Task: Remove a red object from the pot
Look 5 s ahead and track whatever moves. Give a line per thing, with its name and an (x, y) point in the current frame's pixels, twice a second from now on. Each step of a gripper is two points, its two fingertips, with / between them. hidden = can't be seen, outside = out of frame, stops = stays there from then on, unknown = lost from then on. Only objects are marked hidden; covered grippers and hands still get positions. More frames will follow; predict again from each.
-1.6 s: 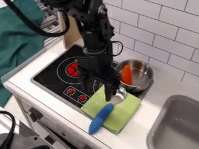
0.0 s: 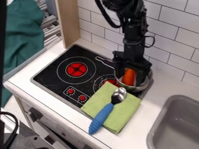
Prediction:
orange toy carrot: (129, 77) (129, 77) (130, 77) (122, 59) (102, 51) (84, 43) (78, 46) (76, 50) (79, 51) stops
black robot gripper: (119, 78)/(138, 86) (120, 80)/(136, 87) (121, 82)/(134, 87) (114, 64)/(126, 69) (95, 57)/(107, 61) (76, 50)/(88, 52) (71, 53)/(83, 55) (68, 58)/(81, 60) (65, 61)/(83, 65) (63, 57)/(82, 61) (65, 64)/(86, 69)

